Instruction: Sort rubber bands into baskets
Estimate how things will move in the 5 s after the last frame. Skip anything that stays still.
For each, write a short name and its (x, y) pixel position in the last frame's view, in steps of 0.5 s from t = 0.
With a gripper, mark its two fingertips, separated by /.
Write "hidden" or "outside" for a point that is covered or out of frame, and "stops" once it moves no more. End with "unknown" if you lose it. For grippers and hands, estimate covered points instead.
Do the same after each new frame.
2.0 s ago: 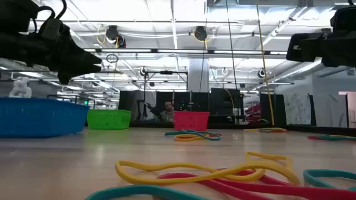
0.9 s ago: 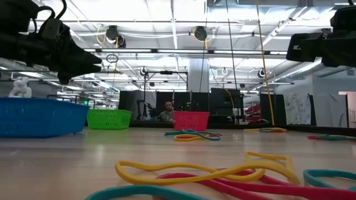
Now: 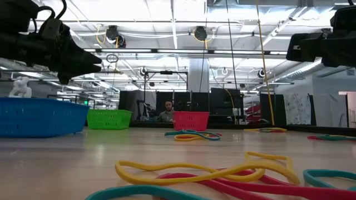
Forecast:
robot's left gripper: (101, 70)/(101, 63) (101, 69)/(101, 63) (101, 68)/(102, 59) (100, 68)/(99, 58) (108, 34)/(105, 22) (113, 2)/outside outside outside outside outside outside
robot's right gripper: (319, 43)/(300, 44) (310, 43)/(294, 42) (296, 32)/(283, 36) (286, 31)/(275, 40) (277, 23)/(266, 32) outside outside (187, 39)/(174, 44) (193, 49)/(179, 53) (205, 67)/(189, 69) (204, 66)/(188, 68)

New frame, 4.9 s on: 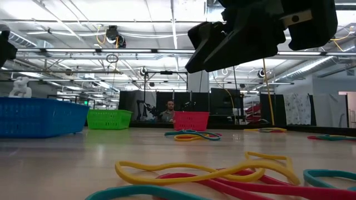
yellow rubber band: hidden hidden hidden (13, 54) (27, 34) hidden hidden hidden (32, 53) (49, 31) (87, 23)
teal rubber band: hidden hidden hidden hidden (3, 100) hidden hidden hidden (22, 114) (27, 99) (67, 81)
robot's right gripper: (205, 67)/(189, 69) (204, 66)/(188, 68) (210, 71)/(195, 72) (234, 43)/(222, 49) (233, 40)/(223, 48) (233, 41)/(223, 49) (234, 42)/(223, 49) (233, 41)/(223, 49) (180, 21)/(171, 31) (107, 30)/(107, 36) (101, 33)/(101, 43)

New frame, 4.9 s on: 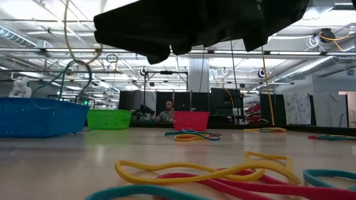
yellow rubber band: (83, 27) (99, 8) (104, 9) (106, 10) hidden (78, 44) (99, 46) (102, 52) (114, 44) (122, 34) (154, 69)
teal rubber band: (62, 86) (85, 62) (104, 59) (128, 42) (146, 21) hidden (27, 27) hidden hidden hidden hidden
robot's left gripper: outside outside outside outside (93, 13)/(93, 13) (107, 15)/(107, 14) (120, 10)/(120, 10) (118, 3)/(118, 3) (117, 2)/(117, 2) (123, 2)/(123, 2) (157, 43)/(157, 43)
robot's right gripper: (100, 25)/(99, 37) (102, 44)/(103, 48) (103, 47)/(103, 49) outside outside outside outside outside outside/(14, 48) (189, 30)/(182, 37) outside/(222, 5)

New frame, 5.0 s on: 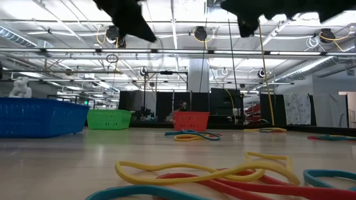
yellow rubber band: (154, 69) (144, 79) (133, 88) (124, 100) (120, 107) hidden hidden hidden hidden hidden hidden
robot's left gripper: (157, 43)/(157, 43) (166, 60)/(166, 60) (137, 68)/(137, 68) (122, 81)/(122, 81) (116, 93)/(116, 93) (113, 94)/(115, 94) (109, 86)/(111, 87) (118, 78)/(121, 76) (144, 60)/(145, 56) (177, 77)/(177, 73) (189, 111)/(192, 111)
robot's right gripper: outside/(222, 5) (239, 19)/(235, 23) (246, 28)/(242, 32) (245, 24)/(241, 28) (245, 24)/(241, 28) (245, 24)/(241, 28) (245, 24)/(241, 28) (244, 20)/(240, 25) (244, 21)/(240, 25) (244, 21)/(241, 26) (245, 23)/(241, 28)

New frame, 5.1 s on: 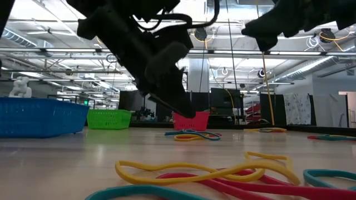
yellow rubber band: (190, 137) (190, 137) (189, 137) (188, 137) (188, 137) (188, 137) (185, 112) (178, 82) (151, 77) (129, 88) (118, 95)
robot's left gripper: (188, 117)/(191, 117) (184, 136)/(188, 138) (186, 125)/(188, 127) (179, 128)/(182, 130) (178, 133)/(180, 135) (178, 134)/(179, 134) (184, 83)/(184, 83) (174, 42)/(175, 42) (146, 43)/(146, 43) (128, 61)/(128, 61) (110, 72)/(110, 72)

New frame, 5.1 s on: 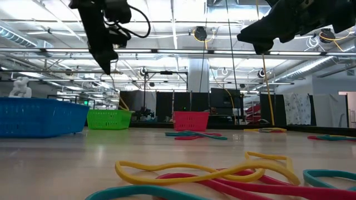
robot's left gripper: (109, 73)/(109, 73) (106, 76)/(106, 76) (111, 78)/(111, 79) (111, 87)/(111, 88) (117, 82)/(119, 82) (148, 59)/(149, 57) (171, 17)/(171, 11) (205, 26)/(202, 16) (249, 56)/(251, 46) (273, 81)/(277, 78) (266, 129)/(268, 132)
robot's right gripper: (241, 34)/(237, 38) (241, 34)/(237, 38) (228, 47)/(228, 49) (223, 55)/(223, 57) (223, 56)/(223, 57) (223, 55)/(223, 57) (221, 38)/(220, 42) outside/(233, 4) outside outside outside

